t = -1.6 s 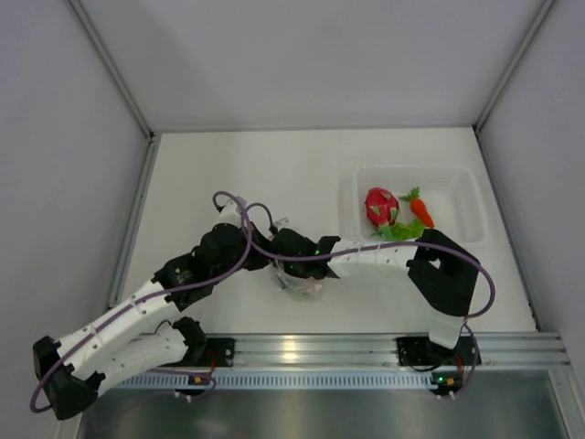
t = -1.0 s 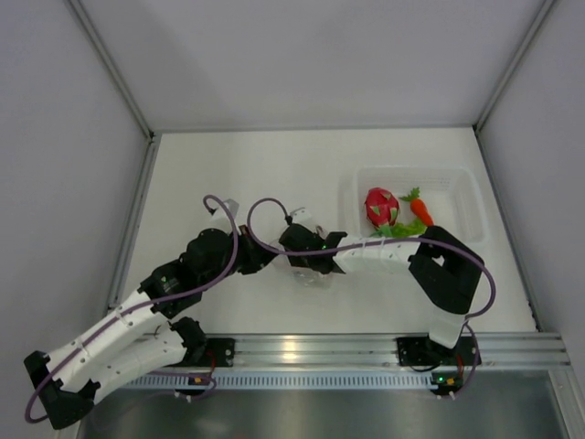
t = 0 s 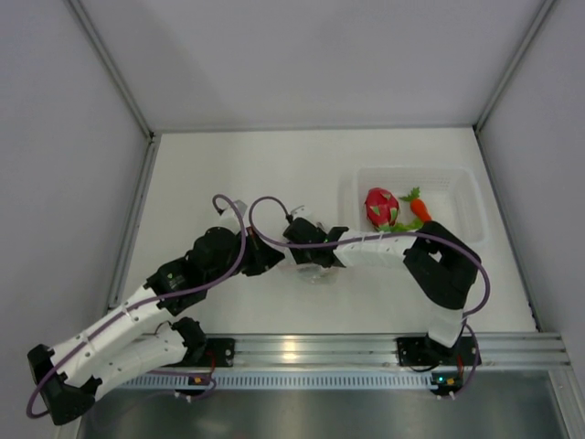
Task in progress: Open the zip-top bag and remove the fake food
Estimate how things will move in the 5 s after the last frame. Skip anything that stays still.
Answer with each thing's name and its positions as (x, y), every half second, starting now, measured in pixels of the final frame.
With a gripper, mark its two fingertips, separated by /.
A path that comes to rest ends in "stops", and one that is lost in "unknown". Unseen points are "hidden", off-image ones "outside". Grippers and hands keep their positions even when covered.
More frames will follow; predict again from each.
clear zip-top bag with pink dots: (311, 255) (314, 258) (314, 260) (313, 260) (313, 257) (314, 254) (315, 249) (316, 244) (317, 240) (319, 237) (319, 235)
robot's left gripper: (282, 255)/(282, 255) (284, 256)/(284, 256) (285, 256)/(285, 256) (277, 251)/(277, 251) (278, 248)/(278, 248) (282, 245)/(282, 245) (291, 254)/(291, 254) (282, 249)/(282, 249) (283, 245)/(283, 245) (288, 242)/(288, 242) (289, 243)/(289, 243)
robot's right gripper: (306, 262)/(321, 254) (310, 262)/(326, 253) (305, 262)/(321, 253) (302, 269)/(318, 258) (306, 276)/(320, 262) (305, 265)/(321, 252) (296, 242)/(315, 234) (302, 252)/(319, 244) (301, 266)/(315, 255) (306, 266)/(318, 252) (309, 266)/(322, 252)

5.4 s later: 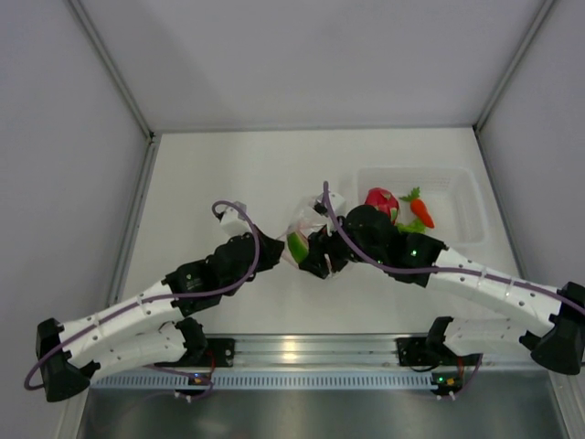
clear zip-top bag with pink dots: (315, 237) (320, 226) (324, 230) (327, 229) (318, 222) (304, 211) (286, 209) (280, 206) (291, 204) stops
toy watermelon slice: (301, 248) (303, 249) (303, 248) (301, 230) (289, 226) (276, 224) (269, 242) (277, 270) (262, 296) (258, 305) (264, 299)
robot's left gripper: (281, 242)/(281, 242) (286, 235)/(286, 235) (290, 238)/(290, 238) (297, 242)/(297, 242) (278, 237)/(278, 237) (262, 231)/(262, 231) (245, 232)/(245, 232) (241, 229)/(241, 229) (244, 222)/(244, 222) (249, 218)/(249, 218) (247, 213)/(247, 213)
robot's right gripper: (301, 264)/(315, 250) (305, 269)/(316, 251) (305, 269)/(315, 251) (297, 242)/(311, 229) (283, 233)/(294, 225) (268, 230)/(272, 226) (263, 244)/(267, 244) (272, 274)/(276, 273) (260, 298)/(260, 295) (252, 320)/(250, 314) (262, 309)/(263, 302)

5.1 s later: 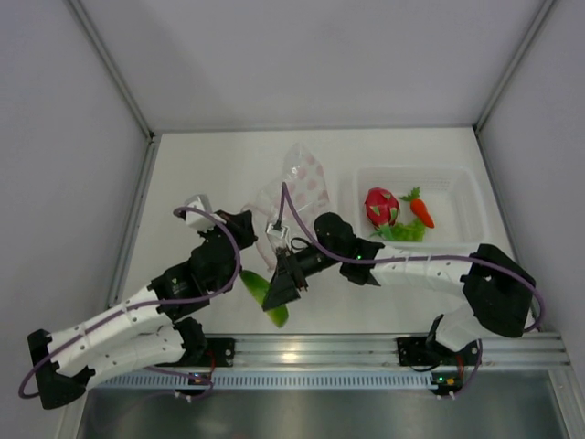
clear zip-top bag with pink dots: (291, 203) (296, 198) (301, 198) (291, 199) (279, 199) (274, 201) (276, 205) (276, 208) (275, 208) (271, 204) (265, 200)
toy watermelon slice: (265, 298) (270, 294) (275, 304) (279, 328) (283, 320) (290, 277) (331, 231) (374, 212) (402, 205) (408, 203) (411, 201)
robot's left gripper: (247, 212)/(247, 212) (259, 211)/(259, 211) (254, 213)/(254, 213) (248, 210)/(248, 210) (243, 209)/(243, 209) (240, 212)/(240, 212) (241, 216)/(241, 216) (240, 214)/(240, 214) (242, 218)/(242, 218) (239, 218)/(239, 218) (223, 202)/(223, 202)
robot's right gripper: (263, 306)/(264, 299) (263, 293)/(264, 285) (283, 319)/(277, 308) (288, 338)/(278, 325) (290, 348)/(280, 335) (290, 291)/(289, 280) (326, 237)/(332, 230) (363, 209)/(379, 208) (400, 198)/(418, 203) (402, 185)/(434, 194) (406, 180)/(439, 188)

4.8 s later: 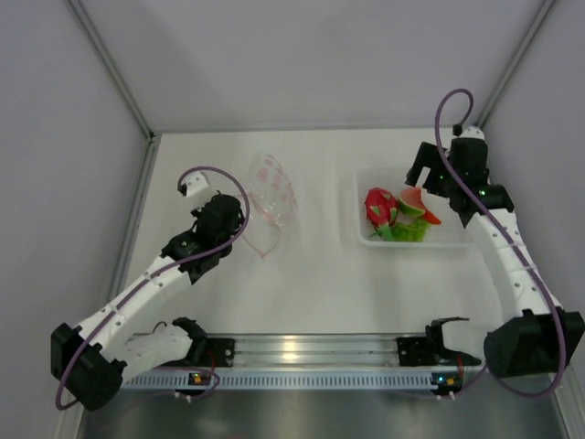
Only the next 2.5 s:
clear zip-top bag with pink dots: (269, 202) (260, 197) (252, 192) (258, 188) stops
robot's left gripper: (228, 208)/(228, 208) (210, 199)/(210, 199) (210, 218)/(210, 217) (214, 238)/(230, 221) (203, 236)/(224, 219) (167, 233)/(198, 220)
robot's right gripper: (409, 174)/(442, 184) (397, 206)/(428, 210) (388, 216)/(417, 217) (384, 222)/(412, 222) (392, 225)/(421, 222) (418, 231)/(455, 229)

